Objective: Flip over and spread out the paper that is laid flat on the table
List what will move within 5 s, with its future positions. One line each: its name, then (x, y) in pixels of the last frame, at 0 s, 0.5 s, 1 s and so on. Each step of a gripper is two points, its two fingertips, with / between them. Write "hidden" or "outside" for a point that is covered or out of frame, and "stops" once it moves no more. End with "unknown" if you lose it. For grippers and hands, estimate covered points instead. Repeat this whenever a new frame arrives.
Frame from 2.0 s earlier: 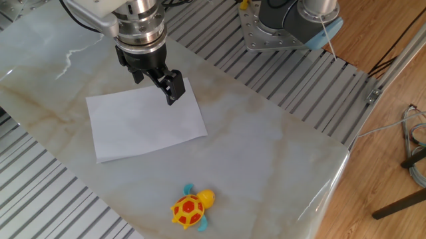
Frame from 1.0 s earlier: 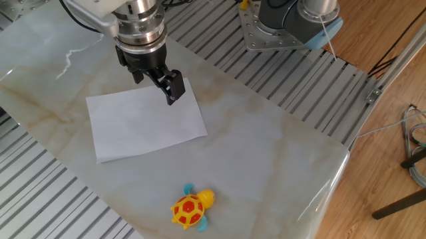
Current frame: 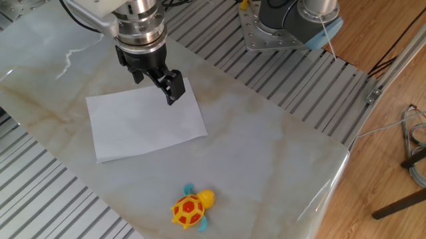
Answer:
gripper: (148, 98)/(138, 93) (154, 102)/(141, 96) (156, 97)/(133, 89) (161, 94)/(140, 87) (146, 87)/(127, 81) (135, 86)/(118, 80) (122, 84)/(105, 78) (112, 87)/(95, 81) (112, 91)/(94, 84) (113, 92)/(97, 85) (104, 92)/(87, 85)

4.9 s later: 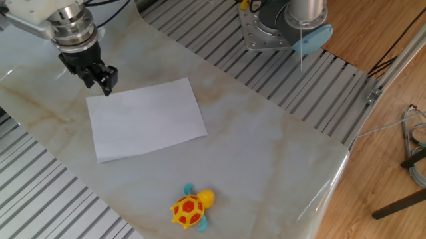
gripper: (108, 92)/(92, 85) (101, 90)/(84, 83) (97, 92)/(81, 85) (94, 93)/(77, 86) (93, 92)/(76, 85) (93, 93)/(77, 86) (92, 95)/(77, 88) (91, 98)/(76, 91) (94, 101)/(79, 94) (95, 103)/(80, 96) (97, 102)/(82, 95)

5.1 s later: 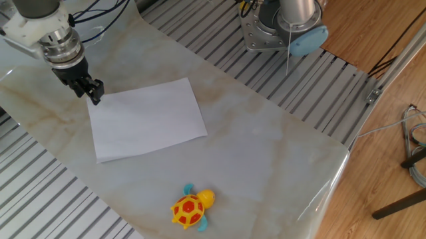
white paper sheet: (145, 119) (145, 119) (145, 119) (145, 119) (144, 118) (142, 116) (142, 114) (146, 108) (147, 104) (144, 97) (142, 86)
gripper: (97, 103)/(82, 96) (99, 106)/(84, 99) (99, 107)/(86, 100) (97, 106)/(88, 102) (92, 103)/(92, 103) (91, 97)/(91, 97) (91, 92)/(91, 92) (97, 81)/(97, 81) (100, 75)/(100, 75) (98, 64)/(98, 64) (99, 58)/(98, 57)

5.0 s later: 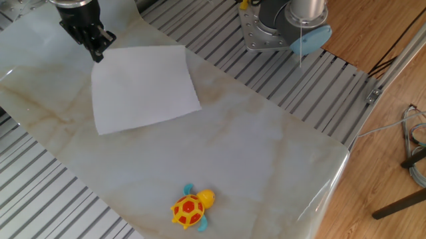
white paper sheet: (142, 86) (134, 79) (136, 66) (135, 62) (135, 59) (126, 39) (120, 43) (125, 51) (127, 52) (124, 52) (120, 52)
gripper: (99, 58)/(99, 57) (94, 53)/(93, 53) (96, 32)/(96, 32) (96, 34)/(95, 34) (95, 22)/(94, 22) (97, 9)/(96, 9) (95, 12)/(94, 11) (97, 16)/(96, 16) (96, 16)/(96, 16) (96, 16)/(96, 16) (89, 15)/(89, 15)

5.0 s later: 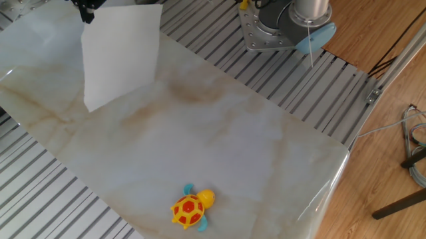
white paper sheet: (120, 52) (112, 47) (99, 49) (102, 60) (106, 73) (108, 80) (109, 83) (113, 104) (124, 117) (148, 125) (153, 126)
gripper: (88, 14)/(87, 14) (78, 9)/(77, 9) (75, 15)/(74, 15) (81, 30)/(81, 30) (92, 41)/(74, 36) (100, 46)/(70, 38) (107, 48)/(68, 38) (110, 47)/(67, 38) (112, 47)/(68, 39) (111, 46)/(69, 38) (95, 33)/(94, 33)

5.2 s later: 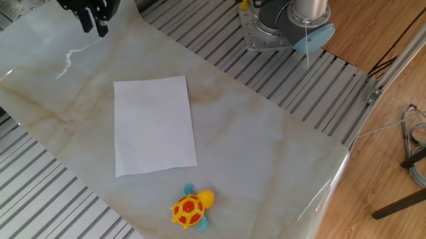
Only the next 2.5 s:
gripper: (97, 27)/(96, 27) (99, 27)/(99, 27) (102, 48)/(102, 47) (105, 46)/(104, 45) (109, 69)/(109, 69) (116, 75)/(115, 75)

